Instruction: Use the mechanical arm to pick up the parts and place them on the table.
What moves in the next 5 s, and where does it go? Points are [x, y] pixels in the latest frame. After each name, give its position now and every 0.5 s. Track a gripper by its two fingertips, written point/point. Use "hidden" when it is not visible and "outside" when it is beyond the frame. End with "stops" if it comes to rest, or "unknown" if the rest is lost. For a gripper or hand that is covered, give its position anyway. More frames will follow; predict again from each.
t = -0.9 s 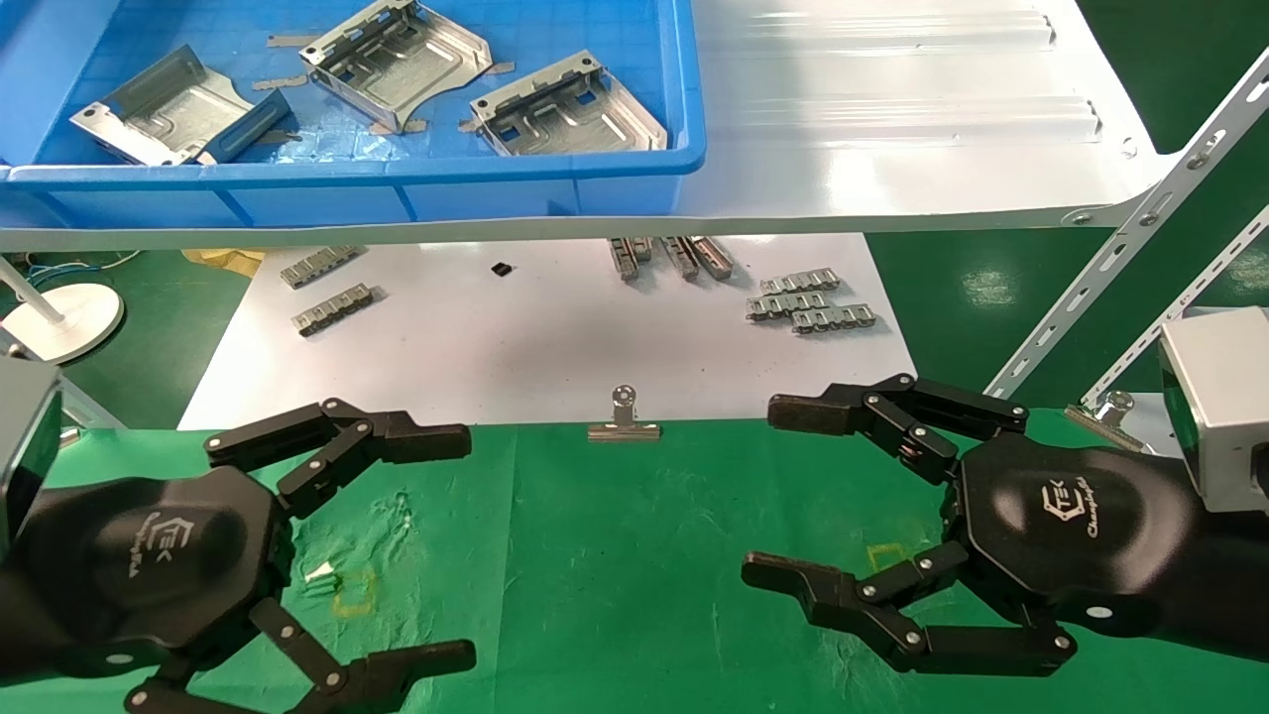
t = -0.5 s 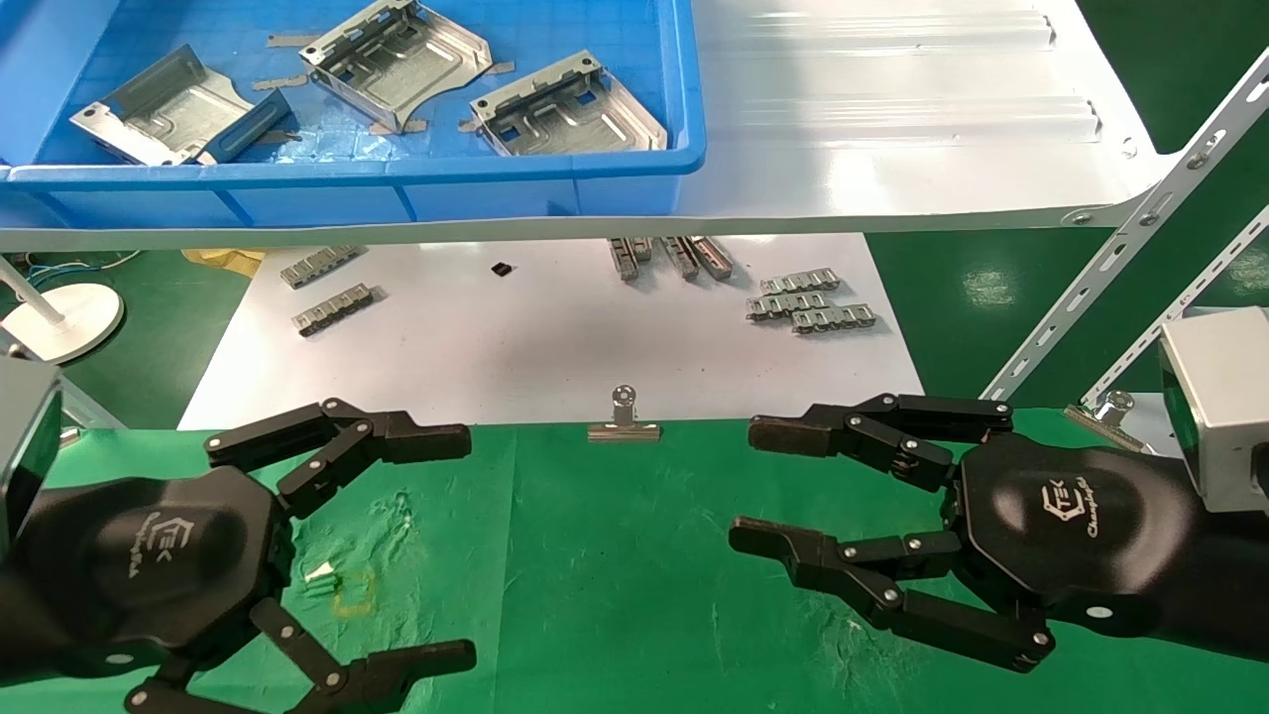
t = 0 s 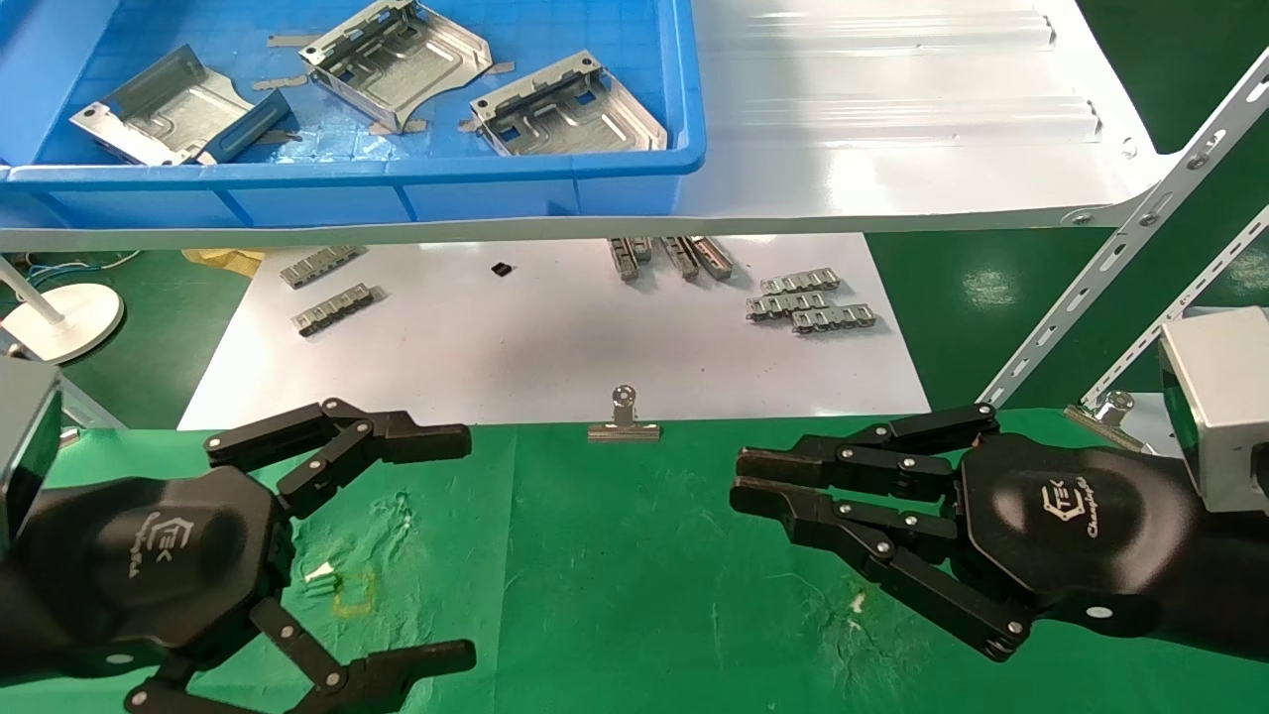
stamped metal bracket: [397, 61] [397, 61] [397, 61] [399, 61] [403, 50] [410, 21] [435, 50] [403, 280] [351, 523] [335, 587] [353, 577]
robot's left gripper: [468, 614]/[462, 437] [444, 206]/[393, 79] outside [401, 17]/outside [396, 30]/outside [387, 3]/outside outside [395, 126]/[390, 105] [371, 462]/[372, 445] [358, 520]/[360, 505] [382, 501]/[380, 469]
robot's right gripper: [737, 497]/[742, 455] [737, 480]/[738, 470] [737, 480]/[738, 471] [737, 484]/[739, 467] [739, 512]/[746, 443] [753, 555]/[766, 413] [767, 579]/[780, 399] stops

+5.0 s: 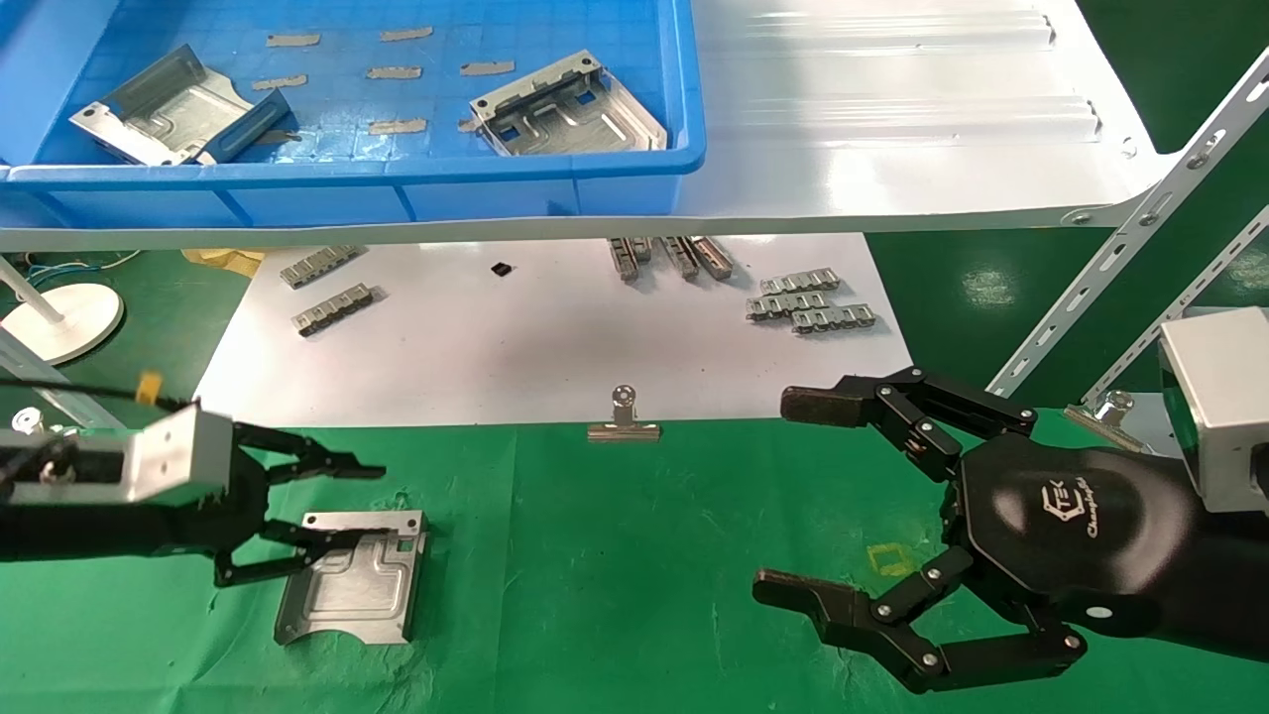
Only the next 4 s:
robot's left gripper: [382, 501]/[380, 469] [388, 478]/[374, 414] [412, 491]/[394, 401] [439, 498]/[421, 394] [457, 525]/[442, 401] [467, 599]/[459, 437] [468, 645]/[466, 460] [468, 633]/[464, 455] [468, 631]/[464, 453]

